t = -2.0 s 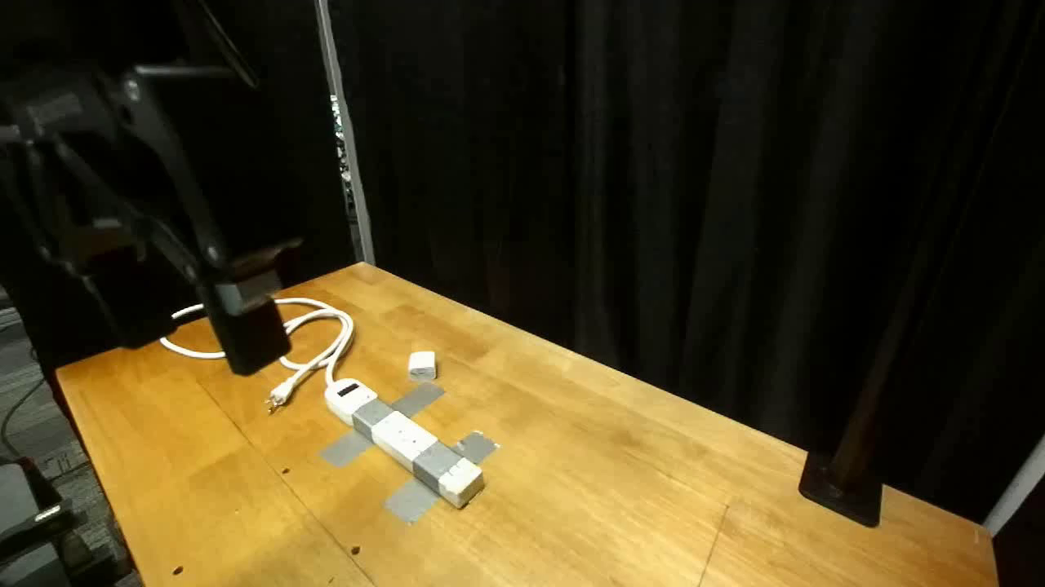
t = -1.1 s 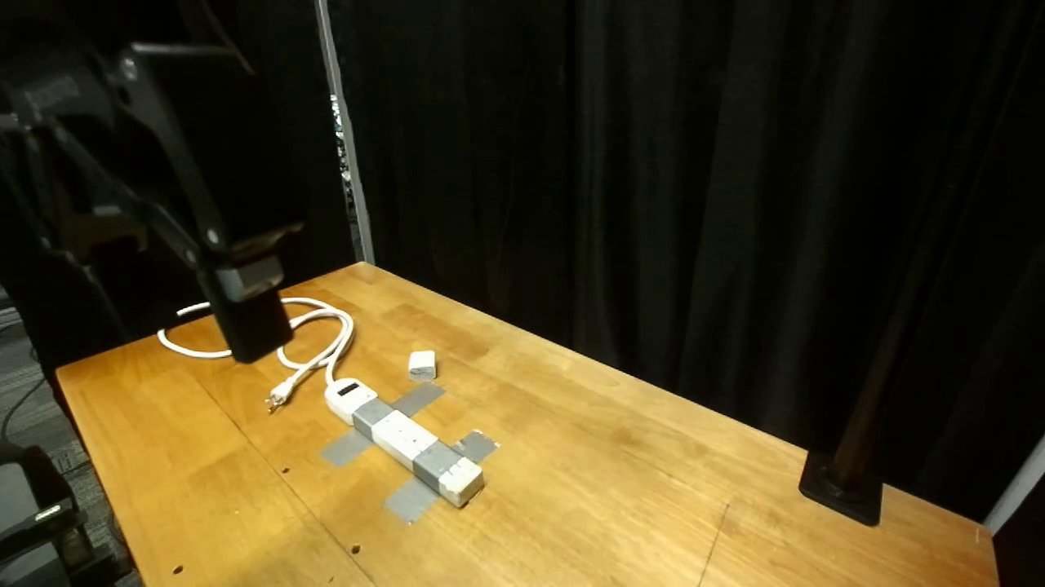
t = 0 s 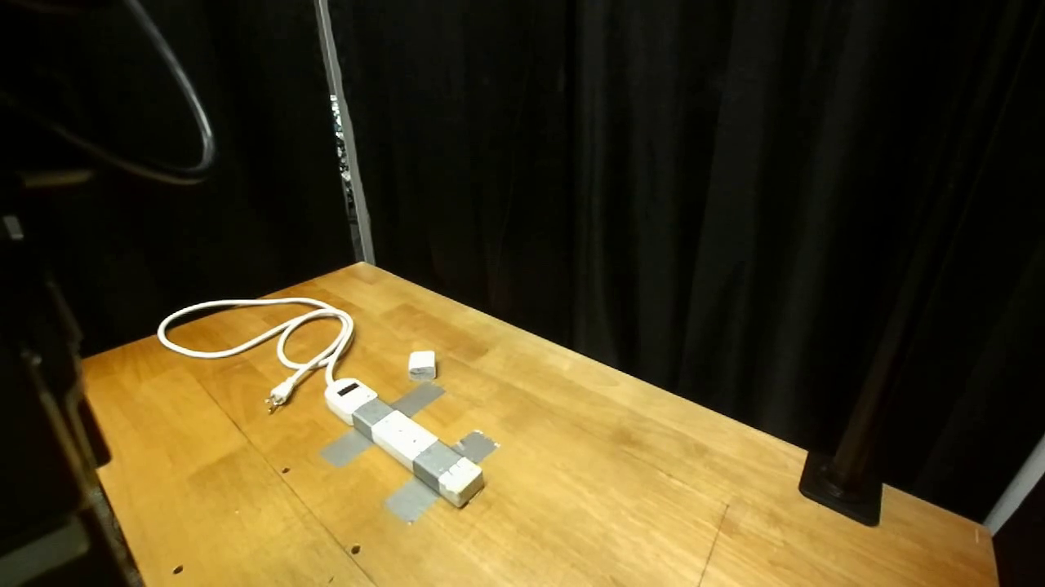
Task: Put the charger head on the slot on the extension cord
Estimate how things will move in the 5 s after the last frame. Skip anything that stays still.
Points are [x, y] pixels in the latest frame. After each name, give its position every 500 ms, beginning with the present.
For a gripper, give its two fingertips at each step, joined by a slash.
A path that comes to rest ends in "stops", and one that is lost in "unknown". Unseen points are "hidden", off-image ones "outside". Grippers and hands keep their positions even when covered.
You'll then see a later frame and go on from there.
gripper: outside/[77, 482] [324, 406]/[253, 359] [364, 295]/[301, 277] [328, 271]/[264, 261] [380, 253]/[321, 252] [400, 262]/[343, 265] [399, 265]/[342, 268] [376, 316]/[313, 306] [385, 339]/[320, 339] [420, 340]/[364, 347] [445, 354]/[393, 360]

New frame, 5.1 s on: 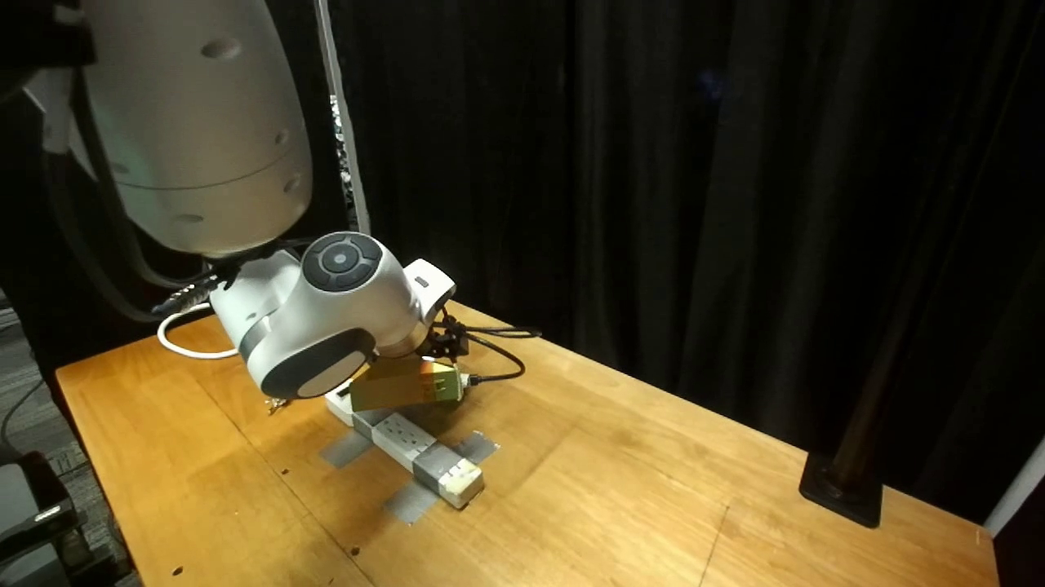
white charger head: hidden hidden hidden hidden hidden [418, 352] [418, 352] [417, 353] [430, 359] [465, 380] [479, 404]
gripper: [450, 358]/[399, 363] [448, 372]/[418, 375] [439, 363]/[394, 368] [434, 366]/[382, 377] [435, 356]/[386, 369] [440, 335]/[394, 354] [445, 328]/[399, 350] [429, 348]/[391, 367] [438, 350]/[404, 367] [490, 376]/[453, 388] [502, 410]/[464, 408]

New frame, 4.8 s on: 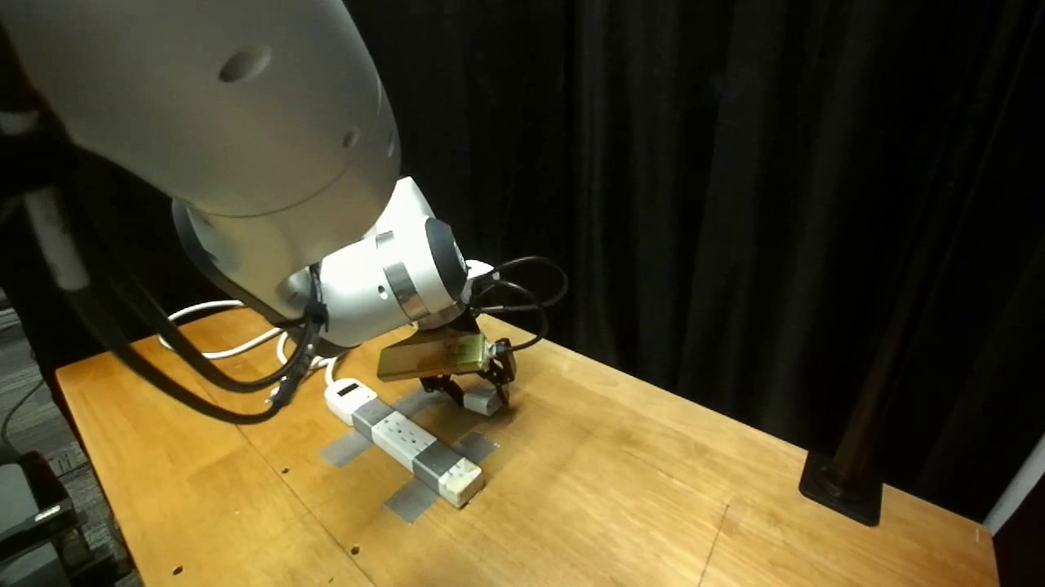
gripper: [503, 400]/[464, 404] [497, 416]/[463, 406] [490, 409]/[451, 390] [492, 362]/[441, 354] [480, 375]/[423, 380] [456, 367]/[402, 382] [457, 367]/[407, 389] [458, 370]/[409, 393] [484, 373]/[441, 403] [488, 387]/[448, 418] [481, 397]/[451, 420]

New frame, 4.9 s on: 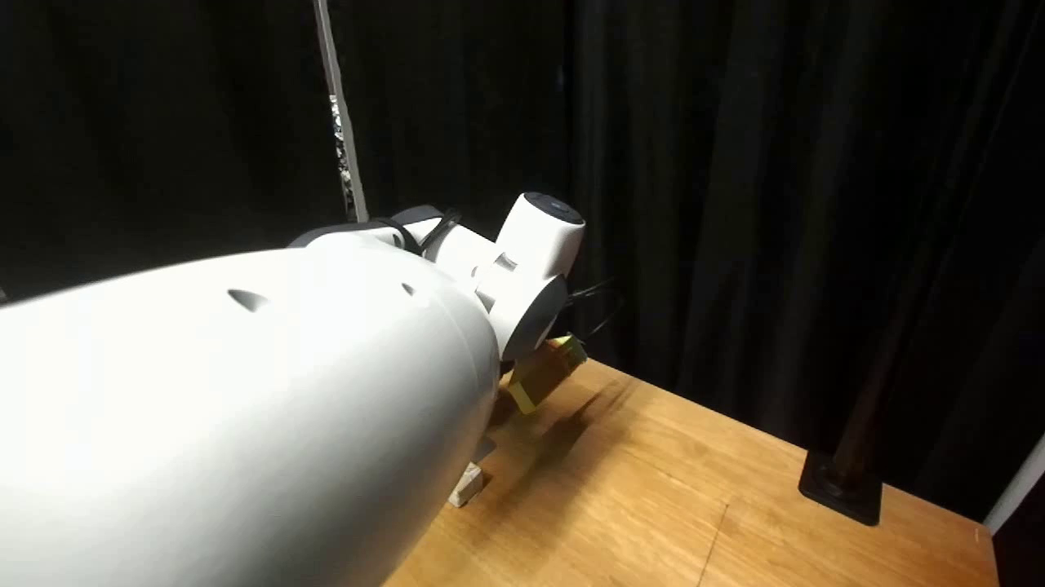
white charger head: hidden hidden hidden hidden hidden hidden hidden [477, 367] [472, 368] [443, 381] [412, 397]
gripper: [482, 394]/[446, 423] [482, 397]/[461, 413] [477, 394]/[441, 424] [464, 397]/[436, 420] [465, 399]/[448, 413] [483, 396]/[466, 411] [513, 380]/[497, 399] [497, 363]/[478, 385] [481, 360]/[458, 387] [460, 393]/[429, 416] [424, 399]/[394, 418]

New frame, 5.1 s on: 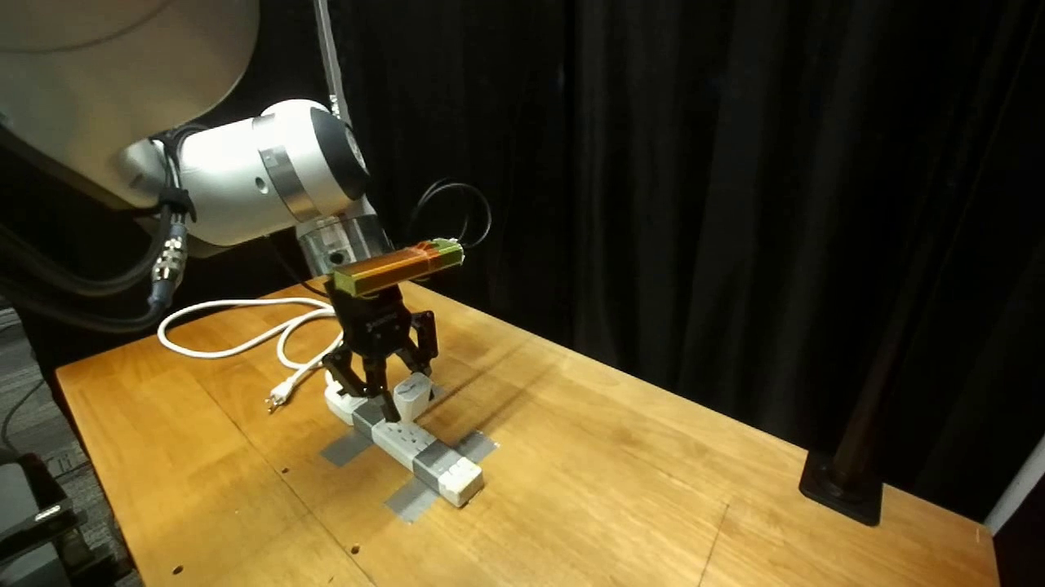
white charger head: [413, 396] [418, 413] [418, 421] [423, 423] [428, 426] [431, 428] [433, 429] [426, 427] [421, 426] [425, 431] [425, 433]
gripper: [425, 400]/[396, 419] [430, 415]/[402, 434] [430, 421]/[403, 441] [437, 421]/[411, 442] [441, 427]/[415, 447] [445, 430]/[418, 451] [444, 430]/[417, 451] [437, 429]/[410, 449] [435, 427]/[408, 448] [436, 429]/[409, 451] [439, 433]/[412, 456]

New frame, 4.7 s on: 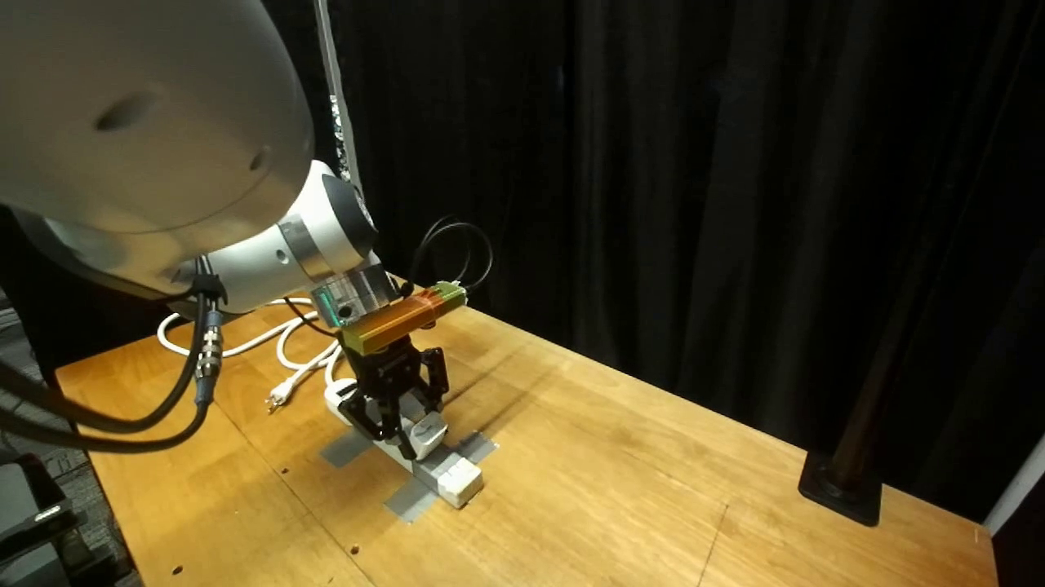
gripper: [439, 433]/[412, 455] [439, 433]/[411, 455] [436, 431]/[410, 454] [432, 432]/[407, 455] [432, 432]/[406, 456] [422, 422]/[366, 461] [446, 356]/[383, 387] [445, 364]/[414, 380] [427, 401]/[424, 403] [430, 400]/[426, 402] [444, 379]/[440, 381]

